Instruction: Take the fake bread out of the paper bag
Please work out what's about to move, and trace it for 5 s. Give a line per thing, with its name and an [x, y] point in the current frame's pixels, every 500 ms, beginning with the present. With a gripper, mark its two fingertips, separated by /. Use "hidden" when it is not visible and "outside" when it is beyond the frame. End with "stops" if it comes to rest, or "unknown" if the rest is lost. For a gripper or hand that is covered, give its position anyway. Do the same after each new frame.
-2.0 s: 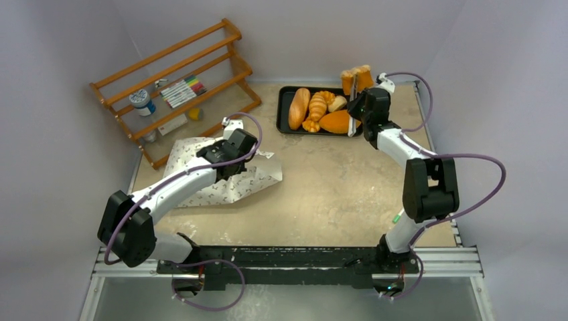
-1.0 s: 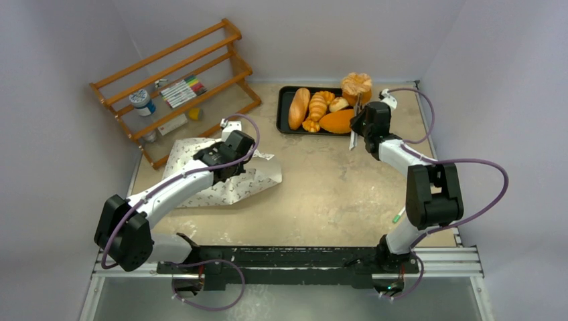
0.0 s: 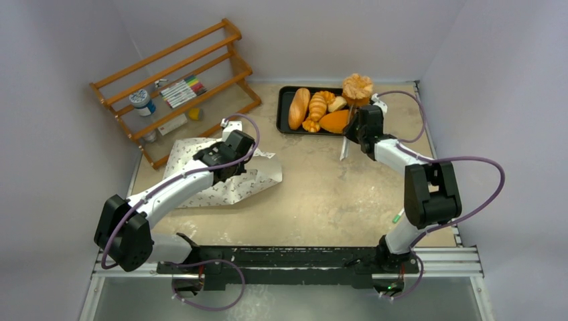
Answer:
white patterned paper bag: [220, 172] [220, 172] [221, 173] [219, 174] [217, 175] [215, 176] [214, 176] [220, 171] [229, 167] [245, 150] [239, 153]
metal tongs: [347, 131] [339, 132] [326, 130] [312, 156] [299, 186] [285, 211] [267, 200] [261, 186] [263, 177] [275, 164] [275, 171]
robot's left gripper: [234, 166]/[235, 166] [234, 166]/[235, 166] [239, 168]/[239, 168] [239, 175]/[240, 175] [236, 177]/[237, 177] [232, 178]/[233, 178] [240, 183]/[241, 183] [243, 174]/[244, 174] [256, 177]/[257, 177] [261, 163]/[262, 164] [235, 167]/[240, 169]
robot's right gripper: [344, 130]/[348, 132] [336, 131]/[341, 133] [322, 127]/[326, 127] [311, 171]/[315, 170] [296, 204]/[299, 201] [281, 215]/[284, 212] [261, 199]/[264, 197] [254, 182]/[257, 180] [252, 177]/[255, 176] [272, 156]/[275, 156] [276, 160]/[279, 160]

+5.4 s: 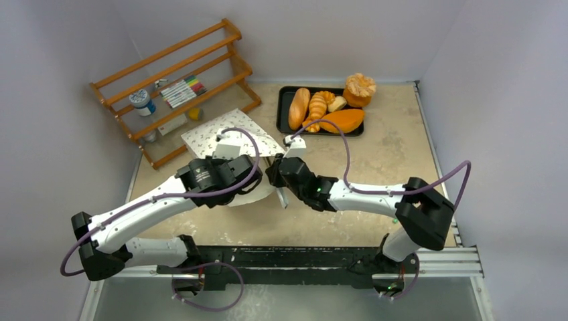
white patterned paper bag: [233, 156] [230, 161] [230, 165] [230, 163] [228, 161] [225, 158] [222, 154] [214, 153] [207, 157] [205, 158] [200, 159]
metal tongs: [274, 177] [259, 192] [255, 198] [252, 197] [250, 194] [246, 190] [238, 186] [234, 184] [229, 185] [227, 185] hidden
robot's left gripper: [219, 175]/[220, 175] [208, 177]/[209, 177] [215, 187]/[216, 187] [222, 188]/[222, 188] [222, 186]/[223, 185] [225, 171]/[226, 171] [228, 167]/[229, 167] [226, 168]/[227, 168] [231, 176]/[232, 176] [231, 178]/[231, 178] [235, 179]/[236, 179]
robot's right gripper: [267, 170]/[271, 170] [250, 187]/[254, 185] [249, 199]/[252, 197] [246, 199]/[250, 197] [238, 193]/[241, 191] [246, 192]/[249, 191] [232, 190]/[236, 188] [229, 187]/[232, 186] [222, 191]/[227, 188] [217, 194]/[223, 190] [204, 188]/[209, 185]

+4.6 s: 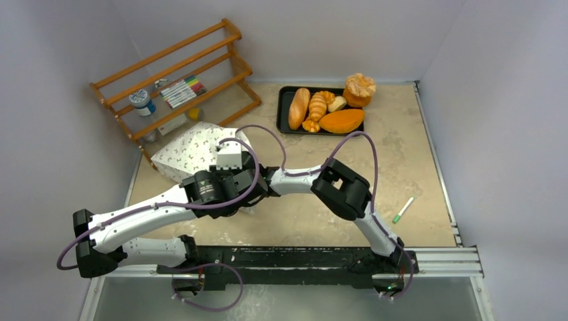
white patterned paper bag: [204, 159] [199, 159] [205, 161] [234, 163] [236, 163] [241, 164] [249, 169] stops
metal tongs: [226, 184] hidden [227, 185] [250, 187] [256, 185] [272, 187] [297, 196] [314, 206] [311, 208] [307, 208] [306, 208]
robot's left gripper: [231, 179]/[232, 179] [235, 179]/[236, 179] [229, 181]/[230, 181] [223, 183]/[224, 183] [219, 178]/[224, 178] [217, 176]/[222, 175] [220, 173]/[224, 172] [227, 174]/[231, 173] [252, 181]/[260, 182] [207, 162]/[220, 152] [177, 168]/[184, 152]
robot's right gripper: [214, 193]/[220, 189] [203, 187]/[208, 184] [215, 191]/[219, 189] [242, 190]/[245, 188] [249, 189]/[253, 187] [265, 184]/[269, 183] [291, 194]/[295, 193] [313, 209]/[317, 208] [305, 209]/[309, 208] [302, 208]/[306, 207] [299, 206]/[303, 205]

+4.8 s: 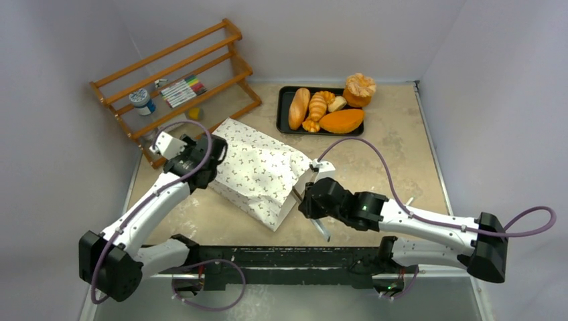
white patterned paper bag: [251, 172] [251, 172] [251, 172] [251, 172] [252, 172] [249, 169] [236, 157] [234, 154] [234, 155] [235, 156] [232, 148]
metal tongs: [306, 208] [305, 207] [305, 207] [303, 207] [303, 207] [302, 207] [298, 206] [295, 204] stops
robot's left gripper: [188, 164]/[197, 148] [171, 172]/[176, 155] [181, 175]/[183, 158] [188, 172]/[187, 156] [192, 164]/[192, 157] [195, 161]/[195, 161] [173, 128]/[173, 127] [174, 127]/[174, 126] [176, 128]/[177, 128] [177, 128]/[177, 127] [176, 120]/[176, 120]
robot's right gripper: [300, 207]/[304, 206] [299, 207]/[303, 206] [299, 207]/[303, 206] [298, 207]/[302, 207] [297, 208]/[301, 207] [297, 208]/[301, 207] [294, 206]/[298, 205] [289, 204]/[293, 203] stops

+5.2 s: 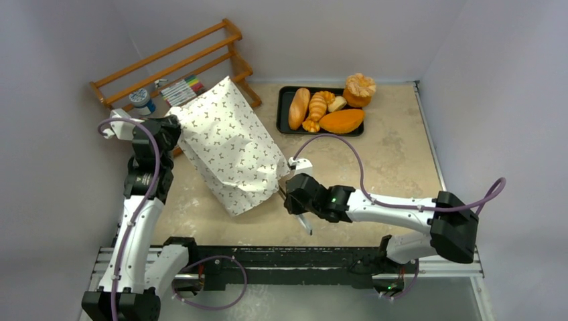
white patterned paper bag: [231, 145] [233, 150] [238, 156] [246, 172] stops
metal tongs: [290, 202] [287, 203] [288, 203] [291, 204] [298, 204] [304, 215] [306, 221] [305, 225] [303, 232] [301, 237] [301, 239]
robot's left gripper: [173, 117]/[174, 116] [180, 124]/[180, 123] [188, 135]/[188, 134] [183, 156]/[188, 148] [178, 155]/[186, 145] [185, 158]/[193, 149] [188, 159]/[196, 151] [191, 161]/[199, 153] [193, 162]/[200, 155] stops
robot's right gripper: [286, 204]/[290, 203] [283, 205]/[286, 204] [282, 205]/[286, 204] [285, 205]/[289, 204] [293, 203]/[297, 202] [297, 213]/[301, 212] [301, 223]/[305, 221] [300, 228]/[303, 227] [298, 232]/[302, 230] [297, 239]/[302, 235] [297, 241]/[304, 236]

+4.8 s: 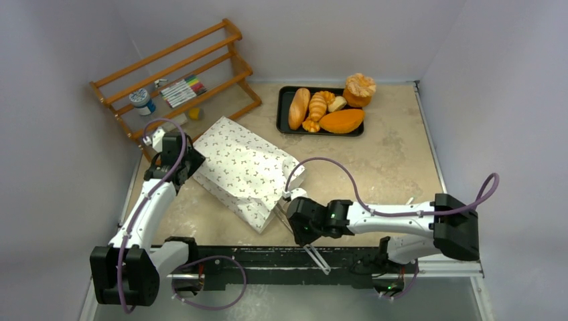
metal tongs: [301, 239] [301, 240] [300, 241] [297, 242] [294, 243] [291, 243] [287, 241] [286, 236] [284, 231] [287, 228] [291, 227]
robot's right gripper: [297, 240]/[303, 237] [298, 241]/[306, 237] [295, 243]/[308, 235] [296, 244]/[307, 235] [291, 246]/[301, 236] [287, 247]/[295, 235] [283, 246]/[291, 233] [280, 237]/[289, 225] [278, 232]/[288, 220] [280, 227]/[283, 223] [287, 227]/[291, 223]

